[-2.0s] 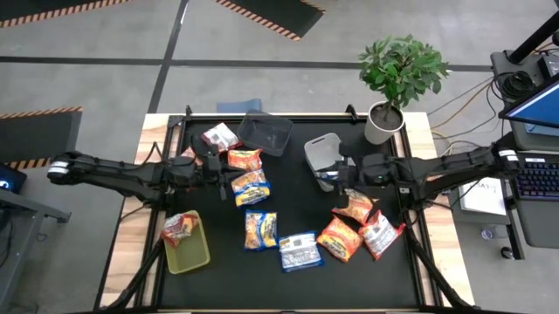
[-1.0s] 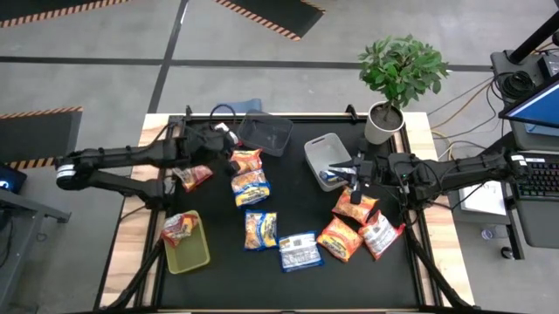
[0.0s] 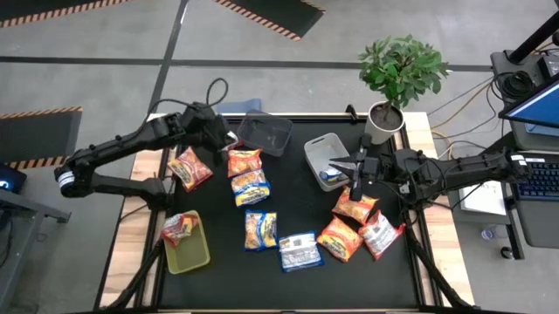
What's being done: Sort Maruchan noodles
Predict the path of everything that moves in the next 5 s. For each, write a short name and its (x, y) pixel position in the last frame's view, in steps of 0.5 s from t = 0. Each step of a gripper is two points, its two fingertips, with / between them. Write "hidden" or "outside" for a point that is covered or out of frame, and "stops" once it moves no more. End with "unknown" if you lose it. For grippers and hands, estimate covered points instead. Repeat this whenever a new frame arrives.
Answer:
red and white noodle packet: (221, 139) (221, 139) (221, 139) (221, 139) (221, 139) (221, 138) (221, 139) (221, 149) stops
left gripper: (218, 155)/(232, 142) (217, 157)/(232, 144) (217, 158)/(232, 146) (216, 157)/(231, 147) (216, 155)/(229, 147) (217, 152)/(225, 146) (216, 148)/(222, 144) (214, 154)/(218, 151) stops
right gripper: (329, 159)/(328, 164) (329, 158)/(328, 164) (329, 158)/(328, 163) (329, 158)/(328, 163) (329, 158)/(328, 163) (329, 158)/(328, 163) (326, 156)/(325, 162) (309, 153)/(307, 158) (287, 144)/(286, 152) (245, 141)/(245, 152) (232, 141)/(232, 154)

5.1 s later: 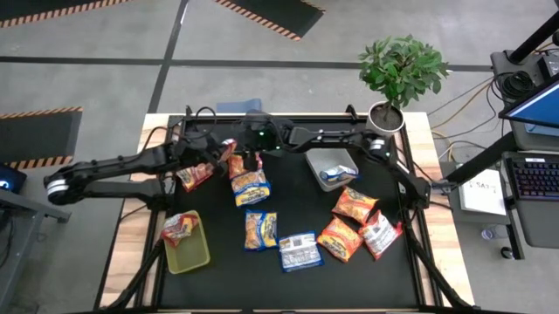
red and white noodle packet: (222, 150) (222, 150) (222, 151) (224, 153) (226, 156) (228, 158) (229, 159) (230, 159) (230, 156) stops
left gripper: (214, 155)/(218, 152) (214, 155)/(218, 152) (214, 157)/(218, 152) (217, 165)/(220, 153) (218, 169)/(221, 154) (218, 171)/(221, 156) (221, 172)/(224, 157) (226, 172)/(228, 157) (226, 168)/(228, 155) (227, 163)/(229, 158) (225, 160)/(227, 156)
right gripper: (229, 141)/(230, 154) (223, 143)/(224, 155) (223, 146)/(225, 155) (226, 149)/(227, 154) (230, 152)/(231, 156) (235, 154)/(236, 159) (246, 155)/(248, 162) (266, 155)/(269, 166) stops

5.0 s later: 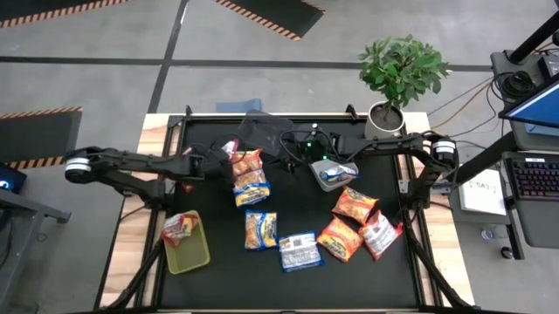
red and white noodle packet: (229, 154) (238, 154) (245, 184) (215, 212) (188, 236) (178, 243) stops
left gripper: (225, 160)/(227, 156) (230, 163)/(231, 159) (233, 184)/(235, 180) (207, 212)/(210, 209) (184, 236)/(188, 234) (176, 242)/(181, 240) stops
right gripper: (266, 157)/(268, 166) (266, 157)/(268, 166) (268, 160)/(271, 167) (273, 161)/(276, 168) stops

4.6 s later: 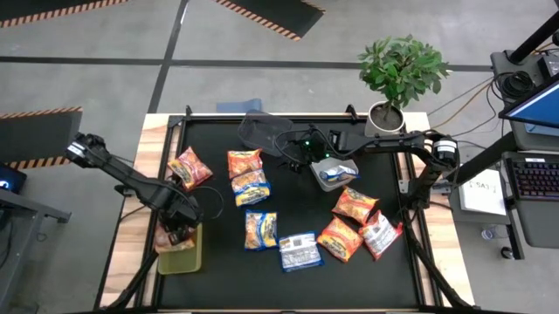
red and white noodle packet: (175, 239) (176, 244) (177, 247) (177, 248) (177, 250) (177, 250) (177, 250) (179, 253) (181, 256) stops
left gripper: (174, 239)/(179, 237) (174, 244)/(181, 242) (172, 246)/(181, 243) (172, 248)/(179, 246) (172, 251)/(178, 250) (166, 246)/(171, 244) (174, 254)/(178, 252) (177, 257)/(181, 255) (180, 260)/(184, 258) stops

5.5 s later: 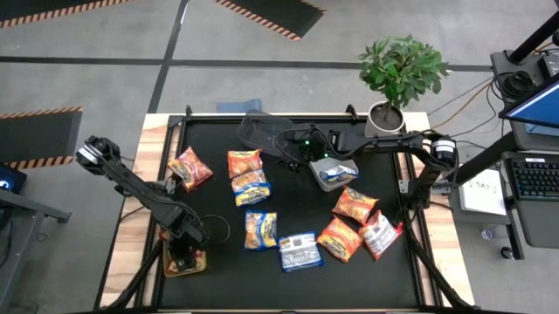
left gripper: (181, 260)/(185, 258) (204, 234)/(208, 232) (227, 206)/(231, 203) (233, 198)/(237, 190) (235, 197)/(238, 184) (233, 198)/(238, 182) (233, 197)/(237, 184) stops
right gripper: (276, 160)/(279, 167) (276, 160)/(279, 167) (276, 160)/(279, 167) (278, 165)/(281, 172) (277, 169)/(280, 178) (264, 171)/(269, 181) (257, 173)/(264, 185) (256, 174)/(263, 187) (253, 176)/(260, 190) (249, 178)/(257, 193) (248, 180)/(255, 191)

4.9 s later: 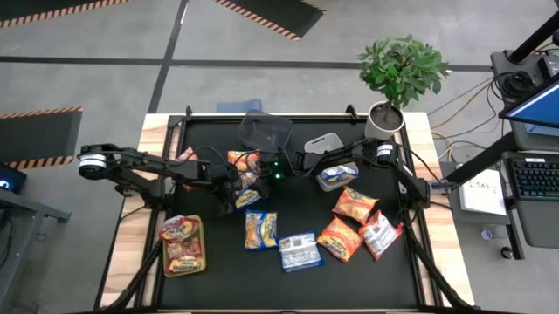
blue and yellow noodle packet: (246, 190) (246, 190) (246, 190) (247, 190) (247, 189) (247, 189) (248, 187) (253, 177) (283, 170) (321, 165) (325, 160)
left gripper: (236, 194)/(239, 188) (236, 194)/(239, 188) (236, 194)/(239, 188) (236, 194)/(240, 186) (237, 196)/(240, 184) (237, 197)/(240, 183) (237, 195)/(240, 181) (238, 187)/(239, 177) (240, 182)/(240, 176) stops
right gripper: (248, 180)/(255, 192) (249, 183)/(252, 189) (249, 184)/(252, 188) (249, 182)/(252, 186) (249, 181)/(252, 185) (249, 181)/(252, 185) (250, 179)/(253, 182) (255, 171)/(258, 174) (284, 165)/(287, 169) (319, 163)/(321, 167) (322, 160)/(325, 163)

